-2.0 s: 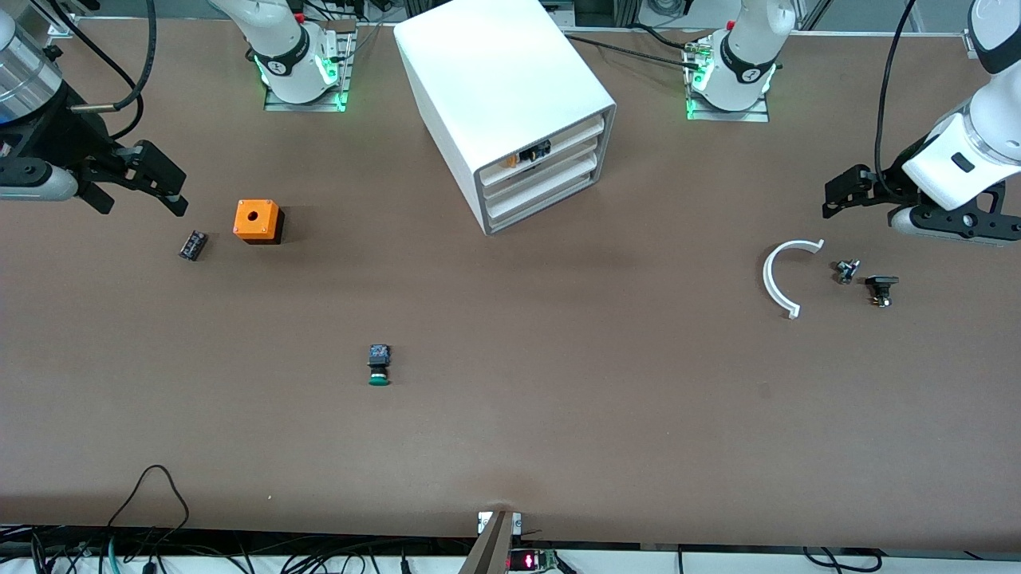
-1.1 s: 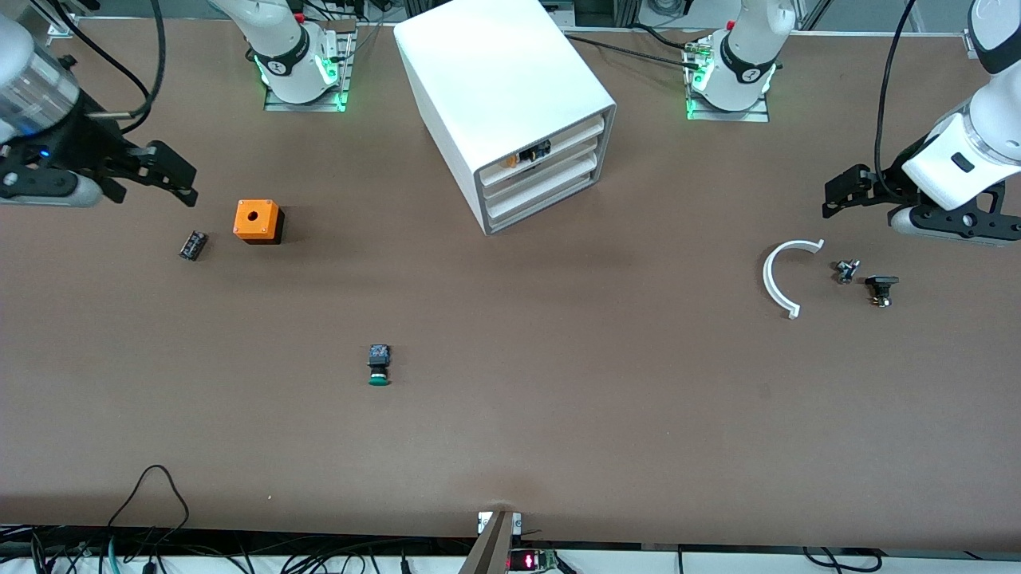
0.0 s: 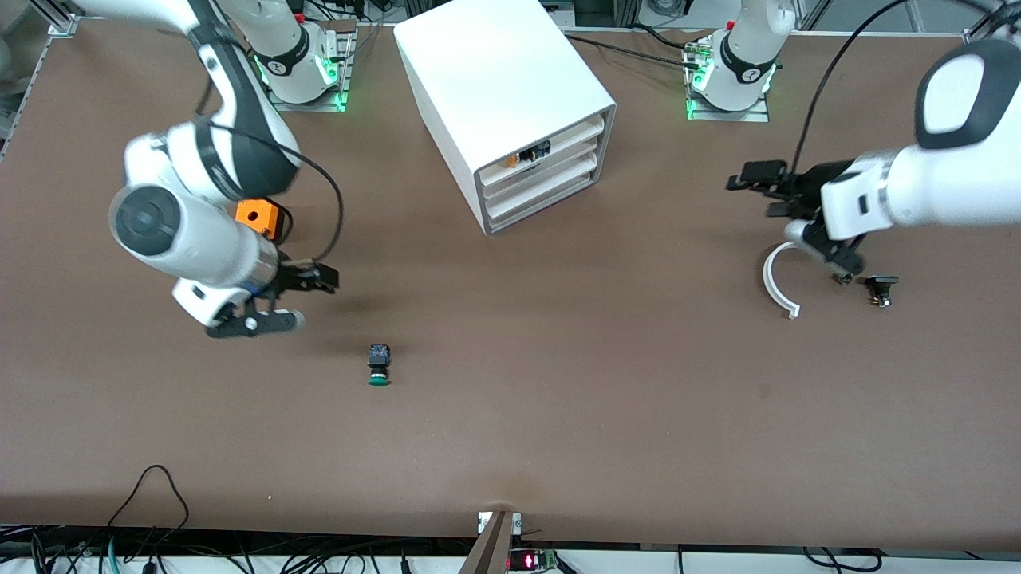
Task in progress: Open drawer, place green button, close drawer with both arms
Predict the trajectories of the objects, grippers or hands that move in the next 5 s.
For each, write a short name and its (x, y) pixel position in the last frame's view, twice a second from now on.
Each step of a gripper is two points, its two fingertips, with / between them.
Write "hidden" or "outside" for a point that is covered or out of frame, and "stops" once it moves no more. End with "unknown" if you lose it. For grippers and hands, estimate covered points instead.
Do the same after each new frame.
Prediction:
green push button: (380, 365) (380, 365) (380, 365) (380, 365) (377, 366) (373, 368) (377, 360) (399, 340) (442, 314) (485, 288) (538, 258)
white drawer: (522, 150) (522, 150) (522, 150) (522, 150) (522, 150) (522, 150) (524, 154) (531, 167) (543, 188) (556, 210) (560, 217)
robot's left gripper: (730, 184)/(767, 209) (650, 212)/(672, 235) (586, 210)/(600, 236) (571, 201)/(577, 222) (554, 183)/(557, 197) (551, 177)/(554, 187) (551, 180)/(551, 183) (558, 193)/(558, 196) (573, 221)/(574, 223) (584, 241)/(585, 244) (598, 246)/(604, 263)
robot's right gripper: (277, 293)/(327, 289) (316, 338)/(360, 334) (347, 352)/(389, 348) (358, 359)/(396, 357) (370, 360)/(387, 359) (367, 362)/(384, 361) (366, 352)/(385, 355) (380, 329)/(399, 336) (415, 304)/(433, 315) (473, 272)/(489, 285) (535, 246)/(549, 261)

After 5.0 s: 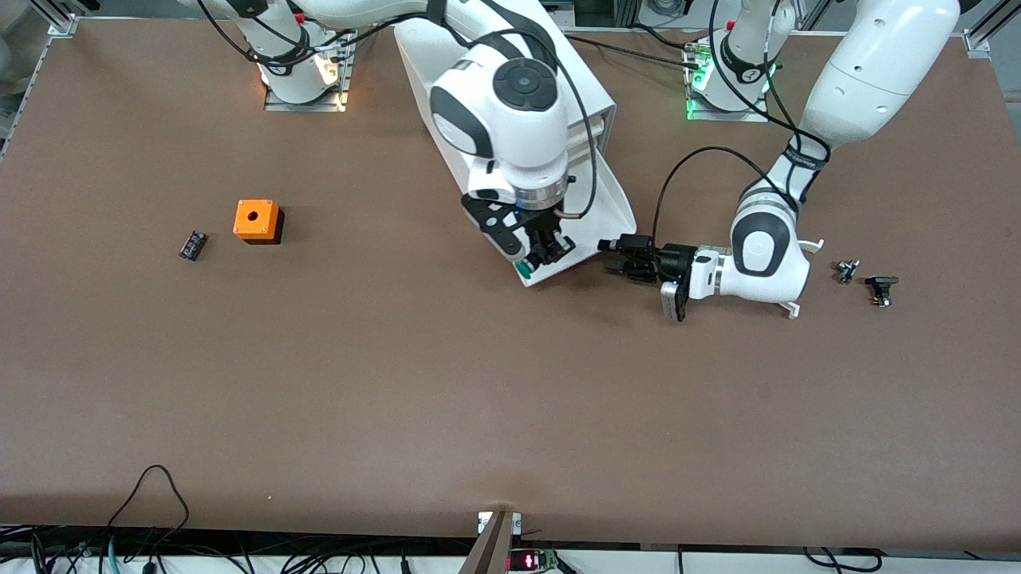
green push button: (538, 258) (560, 258) (563, 257) (563, 257) (563, 257) (563, 257) (563, 257) (563, 257) (560, 251) (555, 244) (550, 238)
white drawer: (560, 217) (560, 217) (560, 217) (560, 217) (560, 217) (560, 217) (560, 217) (560, 217) (557, 211) (553, 205) (549, 198)
robot's left gripper: (598, 246)/(604, 263) (622, 236)/(639, 256) (652, 237)/(678, 257) (682, 242)/(721, 260) (722, 258)/(769, 278) (730, 290)/(778, 307) (666, 306)/(714, 299) (614, 292)/(656, 277) (592, 278)/(632, 262) (575, 265)/(615, 252) (565, 252)/(605, 240)
robot's right gripper: (535, 246)/(549, 261) (561, 247)/(571, 261) (566, 241)/(578, 261) (538, 255)/(563, 289) (466, 281)/(501, 315) (364, 299)/(412, 323) (254, 308)/(309, 321) (171, 283)/(230, 288) (137, 250)/(199, 253) (122, 223)/(186, 225) (130, 216)/(192, 217)

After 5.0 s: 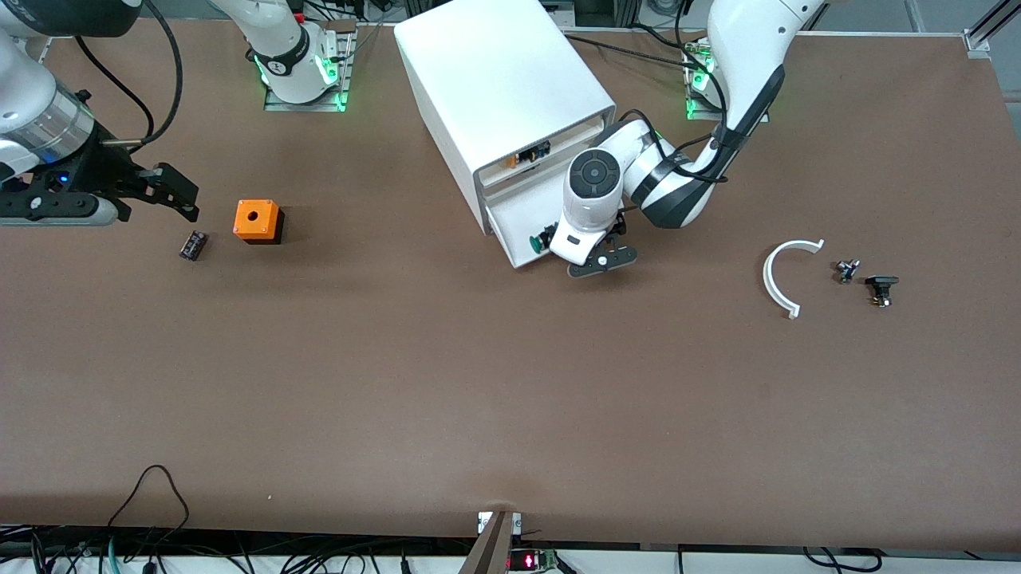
green push button: (550, 238) (540, 218) (532, 201) (529, 195) stops
white drawer: (549, 198) (538, 180) (529, 163) (525, 157) stops
robot's left gripper: (565, 252)/(605, 240) (553, 232)/(592, 220) (547, 213)/(586, 201) (543, 206)/(581, 194) (540, 200)/(579, 188) (539, 197)/(578, 186) (547, 201)/(588, 191) (593, 229)/(640, 225) (680, 248)/(734, 256) (764, 237)/(823, 255) (829, 225)/(889, 241)
robot's right gripper: (130, 216)/(192, 217) (120, 211)/(184, 211) (116, 192)/(180, 193) (118, 195)/(182, 196) (116, 195)/(181, 196) (116, 195)/(180, 196) (105, 197)/(170, 199) (95, 198)/(160, 201) stops

